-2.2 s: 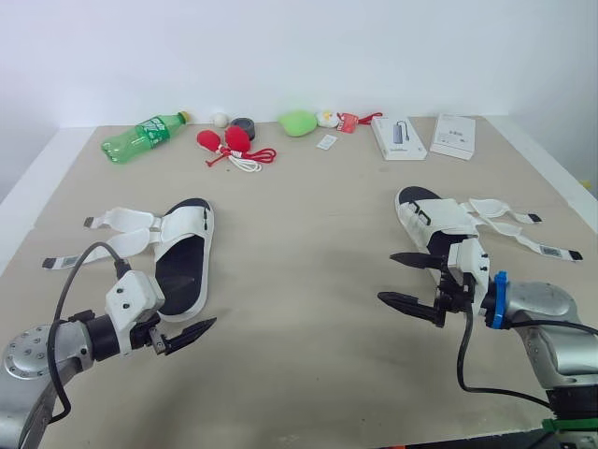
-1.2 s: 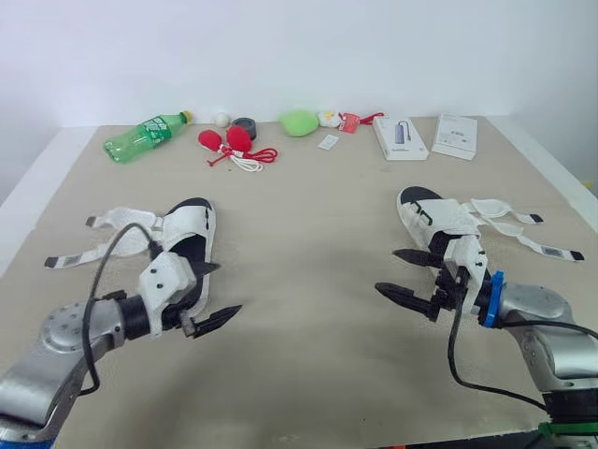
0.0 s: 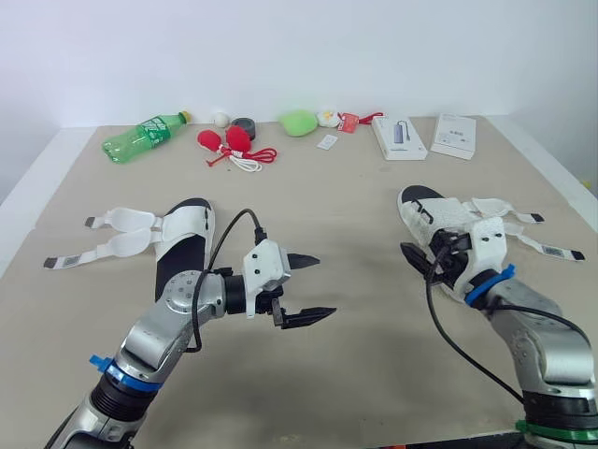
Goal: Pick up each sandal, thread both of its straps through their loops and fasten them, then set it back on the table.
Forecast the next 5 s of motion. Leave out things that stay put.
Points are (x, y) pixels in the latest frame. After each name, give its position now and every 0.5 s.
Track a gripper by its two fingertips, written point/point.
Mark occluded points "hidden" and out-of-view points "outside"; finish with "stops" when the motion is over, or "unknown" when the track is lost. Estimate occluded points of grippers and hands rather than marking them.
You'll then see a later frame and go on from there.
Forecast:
black and white sandal: (447, 239) (447, 239) (447, 239) (395, 261) (344, 282) (329, 287) (324, 288) stops
left gripper: (320, 261)/(337, 309) (326, 258)/(344, 306) (317, 246)/(340, 289) (289, 252)/(307, 297) (261, 257)/(275, 305) (258, 264)/(269, 306) (262, 270)/(270, 305) (267, 282)/(272, 302) (273, 296)/(273, 298) stops
right gripper: (435, 231)/(401, 244) (436, 229)/(406, 242) (433, 224)/(411, 231) (392, 253)/(378, 271) (352, 282)/(346, 310) (349, 280)/(346, 315) (355, 270)/(355, 310) (340, 249)/(340, 274) (311, 221)/(307, 217) (308, 219)/(304, 219) (306, 217)/(300, 221)

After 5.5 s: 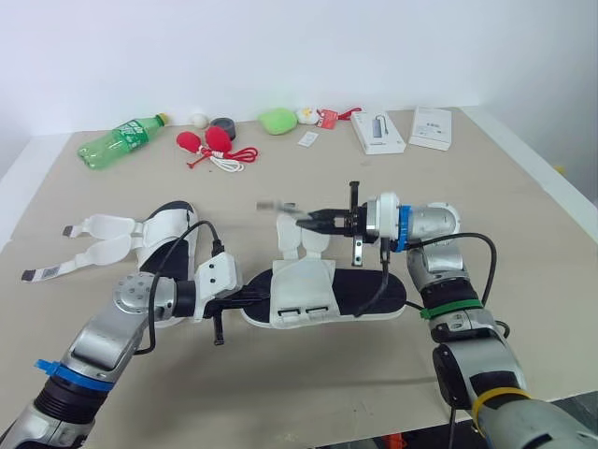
right gripper: (303, 215)/(296, 223) (304, 260)/(318, 293) (342, 293)/(347, 338) (355, 314)/(351, 361) (330, 320)/(323, 362) (323, 323)/(314, 359) (318, 331)/(315, 342) (311, 277)/(308, 280) (311, 276)/(307, 279) (311, 284)/(309, 287) (312, 287)/(309, 289)

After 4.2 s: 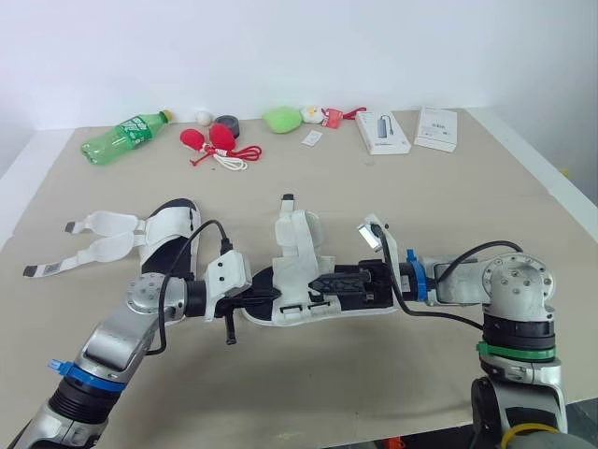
black and white sandal: (320, 285) (321, 287) (322, 288) (323, 289) (324, 290) (325, 291) (328, 295) (331, 297) stops
right gripper: (311, 283)/(308, 285) (312, 285)/(309, 287) (312, 288)/(309, 290) (312, 289)/(310, 291) (313, 290)/(310, 292) (312, 291)/(310, 294) (312, 297)/(309, 301) (310, 306)/(306, 311) (308, 279)/(302, 284) (313, 273)/(309, 277) (314, 277)/(312, 280)

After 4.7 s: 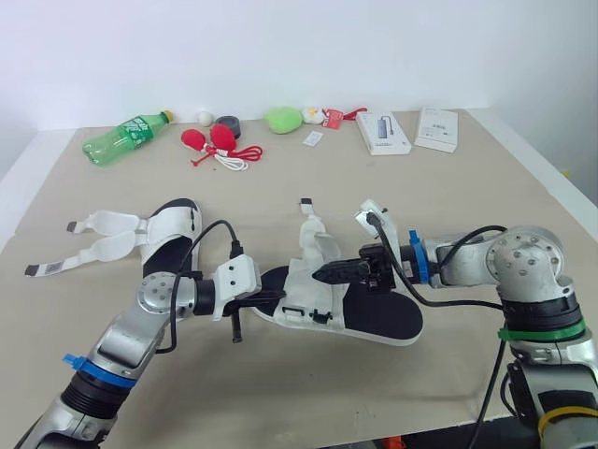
black and white sandal: (334, 298) (335, 299) (336, 301) (338, 301) (337, 301) (330, 294) (321, 283) (320, 281) stops
left gripper: (286, 293)/(286, 296) (286, 293)/(286, 296) (287, 293)/(287, 296) (287, 293)/(287, 296) (286, 292)/(286, 295) (282, 288)/(282, 291) (276, 283)/(276, 286) stops
right gripper: (315, 272)/(312, 276) (314, 280)/(311, 284) (313, 288)/(311, 291) (321, 290)/(316, 297) (336, 305)/(329, 322) (333, 326)/(328, 346) (324, 318)/(318, 336) (329, 335)/(324, 347) (334, 352)/(330, 359) (337, 338)/(338, 357) (338, 316)/(346, 352)

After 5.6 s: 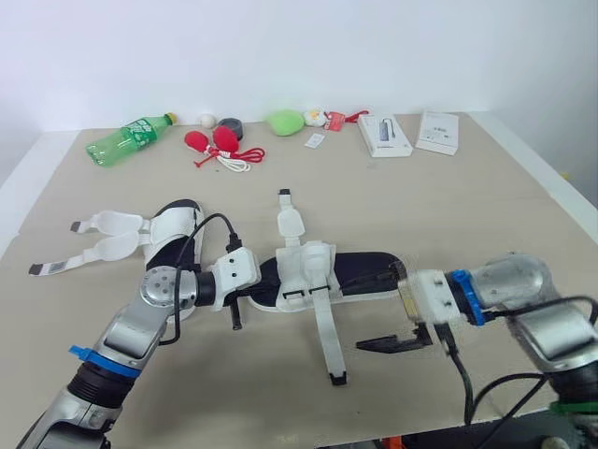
right gripper: (340, 289)/(355, 345) (332, 307)/(339, 342) (323, 326)/(324, 338) (313, 303)/(311, 307) (302, 253)/(300, 257) (300, 229)/(298, 232) (301, 210)/(299, 214) (303, 211)/(301, 215) (309, 232)/(308, 236) (314, 222)/(312, 226) (293, 216)/(291, 218)

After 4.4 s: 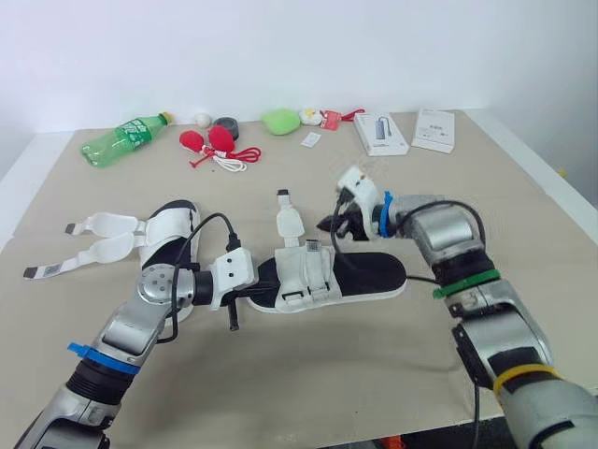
black and white sandal: (322, 276) (323, 276) (324, 277) (324, 277) (328, 279) (331, 281) (332, 279) (332, 275) (339, 278) (345, 282) (343, 285)
right gripper: (318, 224)/(317, 227) (297, 217)/(295, 219) (277, 211)/(274, 211) (256, 205)/(252, 203) (268, 228)/(267, 230) (280, 251)/(282, 258) (287, 257)/(290, 266) (290, 244)/(293, 254) (295, 241)/(297, 255) (295, 239)/(297, 262) (294, 244)/(308, 275)

